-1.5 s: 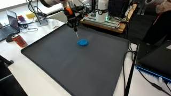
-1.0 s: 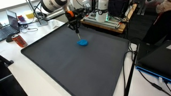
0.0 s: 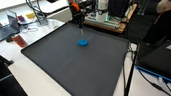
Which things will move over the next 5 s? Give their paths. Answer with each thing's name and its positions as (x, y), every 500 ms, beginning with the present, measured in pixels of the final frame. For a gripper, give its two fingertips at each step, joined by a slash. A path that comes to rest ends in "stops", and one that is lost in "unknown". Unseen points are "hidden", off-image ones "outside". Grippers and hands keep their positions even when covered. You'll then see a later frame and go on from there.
thin wooden stick: (82, 31) (82, 31) (81, 31) (81, 31) (80, 31) (81, 31) (81, 33) (81, 34) stops
gripper: (81, 28)/(80, 28) (83, 25)/(82, 25) (82, 27)/(81, 27) (82, 28)/(81, 28) (82, 28)/(80, 28) (82, 28)/(81, 28) (83, 30)/(82, 30) (83, 31)/(82, 31) (83, 32)/(82, 32) stops

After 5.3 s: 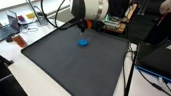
thin wooden stick: (81, 34) (81, 33) (81, 33) (81, 34) (81, 37) (81, 40) (80, 42) (80, 43) (80, 43) (81, 42) (82, 40)
gripper: (82, 31)/(81, 31) (84, 27)/(83, 27) (83, 26)/(81, 26) (81, 29)/(80, 30) (81, 33)/(80, 34) (81, 36)/(80, 36) (81, 39)/(79, 39) (81, 40)/(80, 40) (81, 39)/(80, 40) (81, 39)/(80, 39) (83, 37)/(82, 37)

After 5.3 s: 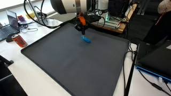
thin wooden stick: (83, 37) (84, 34) (82, 31) (80, 31) (80, 31) (79, 32) (78, 33) (79, 35) stops
gripper: (84, 33)/(82, 34) (84, 30)/(83, 30) (83, 27)/(82, 28) (80, 26)/(79, 27) (80, 27)/(79, 27) (80, 28)/(79, 28) (79, 29)/(78, 29) (79, 31)/(78, 31) stops

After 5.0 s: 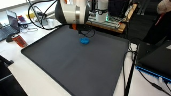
thin wooden stick: (80, 35) (79, 34) (79, 31) (79, 28) (81, 30) (83, 32) (86, 34) (87, 34) (87, 34) (85, 33) (83, 31)
gripper: (80, 32)/(79, 32) (80, 30)/(79, 30) (81, 27)/(80, 27) (78, 24)/(77, 24) (79, 26)/(78, 26) (82, 29)/(81, 29) (84, 31)/(83, 31) (86, 31)/(85, 32) (86, 31)/(85, 32) (84, 30)/(83, 30) (81, 27)/(80, 27)

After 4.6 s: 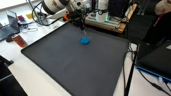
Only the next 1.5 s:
thin wooden stick: (85, 33) (82, 30) (83, 29) (86, 29)
gripper: (84, 29)/(83, 30) (81, 27)/(80, 27) (83, 25)/(82, 25) (86, 25)/(85, 24)

